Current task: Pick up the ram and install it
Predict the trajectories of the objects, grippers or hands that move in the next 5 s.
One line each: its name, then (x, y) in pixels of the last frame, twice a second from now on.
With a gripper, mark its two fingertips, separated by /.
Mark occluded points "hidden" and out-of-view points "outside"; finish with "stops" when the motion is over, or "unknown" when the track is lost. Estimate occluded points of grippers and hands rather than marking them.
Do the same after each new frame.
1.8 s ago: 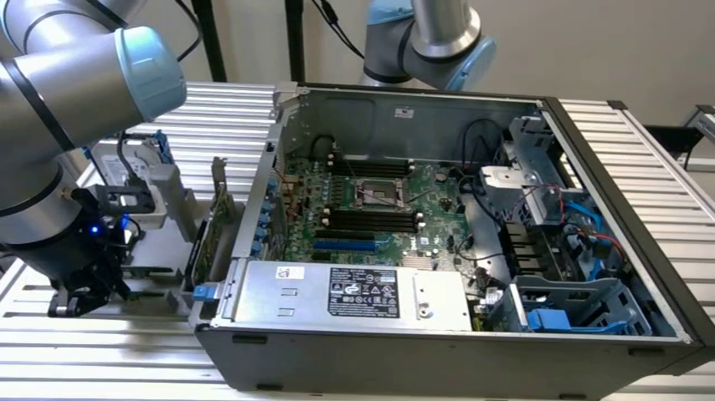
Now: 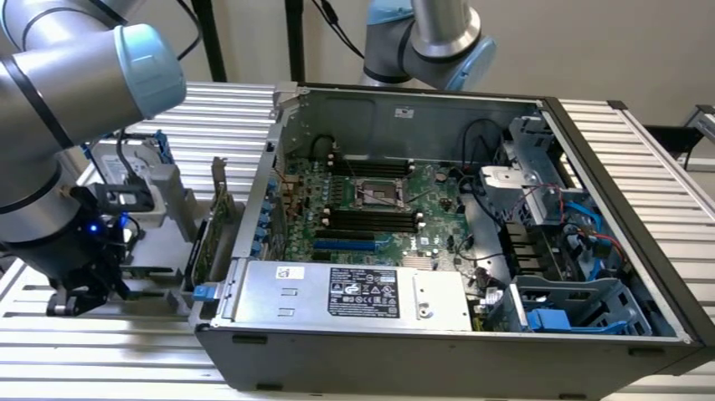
green RAM stick: (115, 296) (109, 291) (102, 286) (96, 281) (87, 275) (80, 267) (77, 257) (76, 245) (89, 235) (102, 225) (119, 215)
gripper: (119, 294)/(118, 297) (118, 292)/(116, 295) (115, 289)/(114, 292) (109, 283)/(108, 286) (101, 274)/(100, 277) (94, 264)/(92, 267) (87, 253)/(86, 255) (89, 243)/(88, 246) (100, 234)/(98, 237) (114, 224)/(112, 227) (129, 215)/(128, 218)

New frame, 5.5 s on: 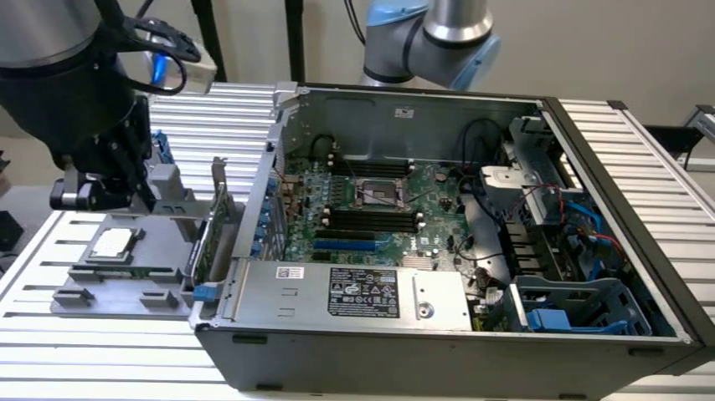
green RAM stick: (139, 206) (156, 197) (176, 192) (200, 189) (220, 189) (242, 188) (265, 188) (288, 188) (314, 189) (334, 185) (351, 179)
gripper: (145, 204)/(144, 207) (164, 194)/(163, 197) (185, 188)/(184, 191) (208, 186)/(208, 189) (232, 185)/(231, 188) (256, 185)/(255, 189) (279, 186)/(279, 189) (303, 186)/(303, 190) (326, 186)/(326, 190) (349, 185)/(349, 188) (362, 177)/(362, 180)

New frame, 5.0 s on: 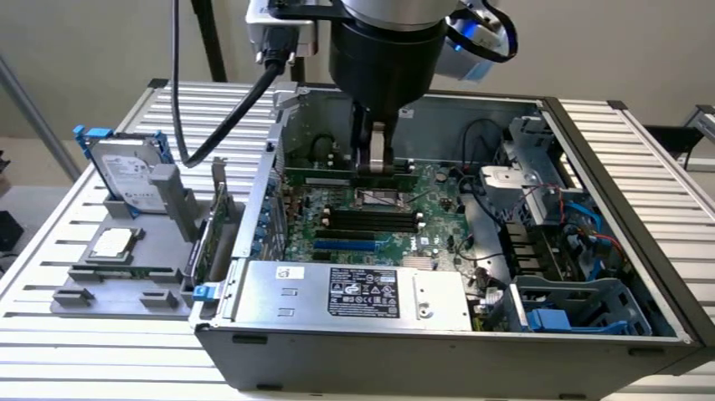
green RAM stick: (351, 179) (355, 169) (358, 160) (362, 150) (366, 140) (368, 136) (368, 136) (368, 136) (368, 138) (368, 143) (367, 149)
gripper: (362, 177)/(362, 180) (366, 165)/(367, 168) (369, 153)/(369, 156) (372, 143)/(372, 145) (375, 135)/(375, 137) (375, 133)/(376, 136) (375, 133)/(376, 136) (375, 133)/(376, 136) (376, 134)/(376, 136) (375, 141)/(375, 143) (374, 147)/(374, 149)

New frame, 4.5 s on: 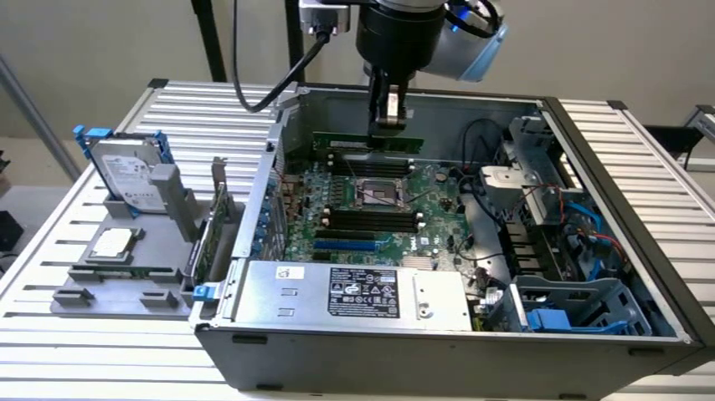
green RAM stick: (368, 143) (367, 149) (366, 155) (366, 161) (366, 167) (367, 171) (369, 176) (370, 180) (372, 183) stops
gripper: (375, 141)/(375, 143) (374, 147)/(374, 149) (373, 153)/(374, 155) (373, 159)/(373, 161) (373, 165)/(373, 167) (372, 170)/(372, 172) (373, 175)/(373, 177) (376, 179)/(376, 181) (379, 182)/(379, 184) stops

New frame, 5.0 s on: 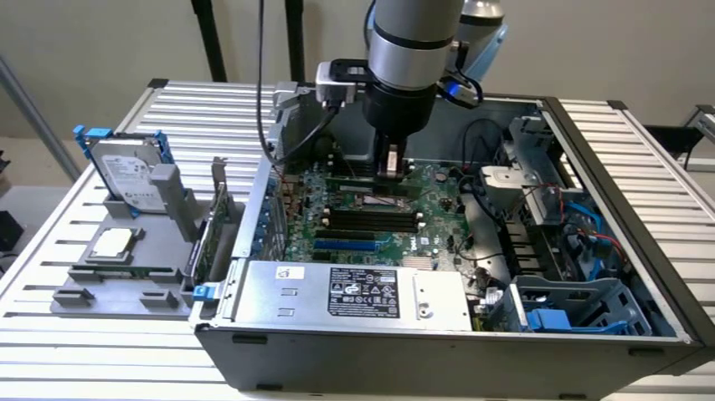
green RAM stick: (373, 187) (375, 191) (376, 195) (376, 200) (376, 204) (375, 208) (374, 211) stops
gripper: (379, 187)/(379, 189) (379, 189)/(379, 191) (382, 192)/(382, 194) (382, 197)/(382, 199) (381, 202)/(381, 204) (380, 206)/(380, 208) (380, 208)/(380, 210) (379, 211)/(379, 213) stops

